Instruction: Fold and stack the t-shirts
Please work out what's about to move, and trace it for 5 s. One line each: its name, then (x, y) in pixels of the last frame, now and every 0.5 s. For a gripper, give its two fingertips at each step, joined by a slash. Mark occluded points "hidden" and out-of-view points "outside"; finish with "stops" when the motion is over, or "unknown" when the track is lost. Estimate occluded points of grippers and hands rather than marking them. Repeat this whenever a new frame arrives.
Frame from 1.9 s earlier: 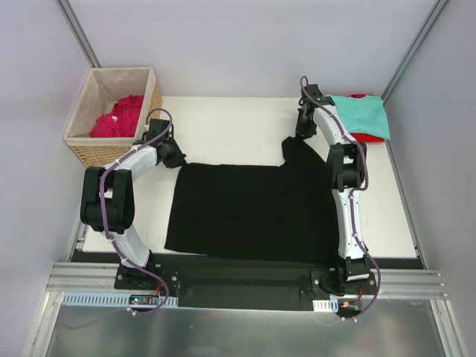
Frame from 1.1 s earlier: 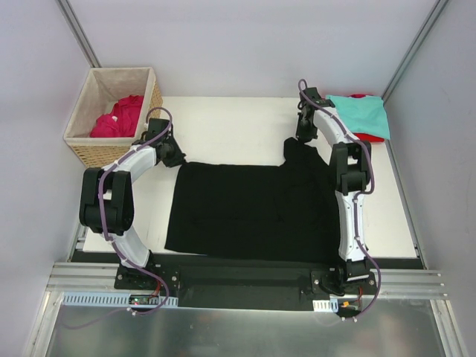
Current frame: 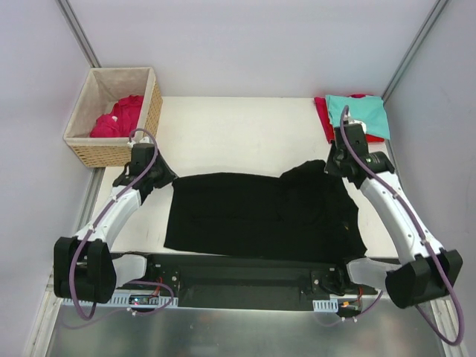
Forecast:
black t-shirt: (266, 214) (266, 219) (265, 223) (265, 225) (265, 225) (265, 225) (265, 225) (265, 225) (265, 225) (265, 214) (264, 202)
robot's left gripper: (174, 175)/(175, 175) (171, 184)/(172, 184) (169, 187)/(170, 186) (172, 200)/(173, 199) (170, 202)/(172, 201) (160, 186)/(173, 176) (175, 200)/(187, 191) (182, 195)/(193, 186) (184, 200)/(196, 193) (186, 193)/(198, 185) (179, 174)/(190, 165)
robot's right gripper: (331, 167)/(331, 167) (343, 200)/(343, 200) (351, 221)/(351, 221) (344, 228)/(344, 228) (333, 228)/(342, 231) (320, 203)/(343, 209) (303, 194)/(325, 199) (302, 201)/(323, 205) (301, 206)/(322, 210) (299, 198)/(319, 202) (294, 171)/(313, 175)

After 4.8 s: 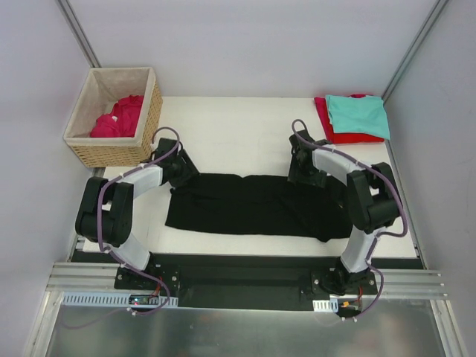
black t-shirt: (264, 205) (265, 198) (265, 190) stops
robot's left gripper: (186, 181)/(198, 173) (176, 161)/(187, 152) (184, 152)/(196, 143) (201, 175)/(214, 169) (210, 176)/(223, 170) (259, 171)/(268, 166) (263, 180)/(269, 173) stops
robot's right gripper: (297, 184)/(316, 188) (295, 163)/(313, 167) (299, 159)/(318, 164) (299, 178)/(317, 181) (299, 177)/(317, 181) (303, 171)/(321, 176) (307, 171)/(326, 175) (314, 171)/(314, 171) (308, 164)/(308, 164) (304, 173)/(304, 173) (300, 184)/(300, 184)

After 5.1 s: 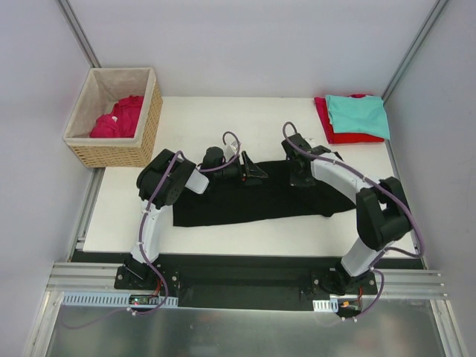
black t-shirt: (265, 191) (264, 193) (263, 194) (263, 194) (262, 195) (262, 195) (261, 196) (261, 196) (261, 196) (261, 198) (262, 201)
robot's right gripper: (301, 186)/(301, 186) (304, 186)/(304, 186) (304, 174)/(304, 174) (304, 173)/(304, 173) (301, 179)/(301, 179) (295, 193)/(295, 193) (288, 201)/(288, 201) (279, 211)/(279, 211) (298, 186)/(298, 186) (297, 193)/(297, 193) (291, 211)/(291, 211)

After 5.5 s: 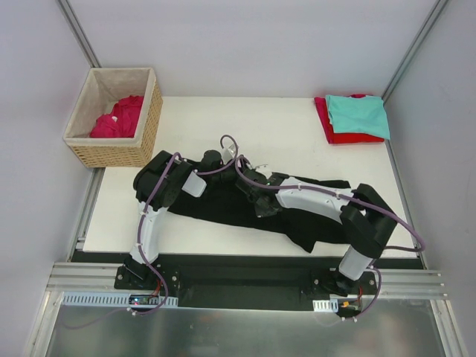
black t-shirt: (262, 204) (262, 205) (262, 204) (262, 204) (262, 204) (262, 204) (262, 204) (260, 198) (255, 189) (251, 179) (251, 178)
robot's left gripper: (260, 185)/(265, 179) (259, 186)/(264, 180) (259, 186)/(264, 180) (259, 186)/(264, 180) (253, 187)/(260, 181) (222, 162)/(237, 160) (204, 184)/(220, 179) (199, 182)/(216, 176) (194, 177)/(211, 171) stops
robot's right gripper: (267, 213)/(267, 213) (285, 201)/(285, 201) (290, 215)/(290, 215) (271, 218)/(271, 218) (288, 200)/(311, 201) (305, 199)/(330, 205) (309, 209)/(334, 217) (308, 204)/(332, 209) (298, 173)/(320, 175) (299, 155)/(322, 160) (270, 137)/(284, 150)

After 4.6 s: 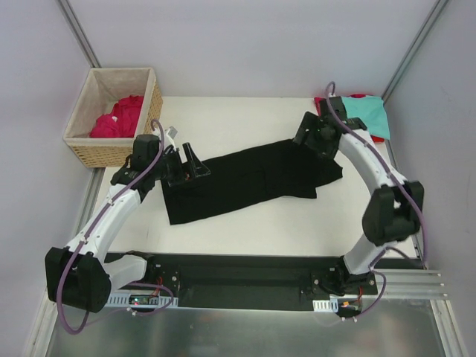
black t-shirt: (251, 178) (251, 178) (250, 177) (248, 173) (245, 170) (239, 171) (231, 175) (225, 177) (225, 177) (232, 177) (257, 169)
robot's left gripper: (193, 176)/(209, 170) (192, 178)/(208, 173) (193, 179)/(209, 174) (193, 179)/(209, 174) (192, 176)/(209, 170) (194, 177)/(210, 171) (190, 197)/(206, 193) (188, 228)/(204, 219) (182, 238)/(202, 224) (196, 245)/(217, 232) (261, 238)/(283, 230)
robot's right gripper: (296, 144)/(318, 154) (268, 139)/(281, 153) (276, 132)/(289, 146) (282, 133)/(295, 147) (274, 120)/(286, 134) (242, 116)/(254, 127) (272, 106)/(290, 112) (272, 138)/(291, 144) (274, 138)/(293, 144) (279, 144)/(298, 150) (293, 145)/(312, 151)

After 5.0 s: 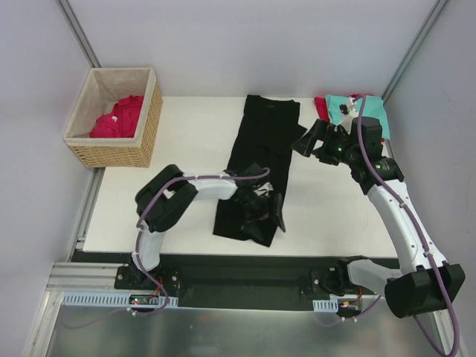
black t-shirt: (258, 168) (266, 166) stops
robot's left gripper: (261, 238)/(284, 230) (289, 230)/(311, 225) (264, 185)/(282, 185) (223, 226)/(242, 221) (223, 233)/(239, 226) (234, 231)/(247, 224) (235, 231)/(248, 223) (230, 231)/(246, 224) (236, 230)/(237, 230) stops
robot's right gripper: (293, 145)/(312, 151) (298, 148)/(318, 154) (293, 159)/(313, 165) (294, 195)/(316, 202) (300, 223)/(320, 231) (293, 234)/(308, 239) (291, 231)/(304, 236) (290, 230)/(303, 234) (293, 228)/(305, 232) (289, 229)/(300, 233) (287, 234)/(287, 234)

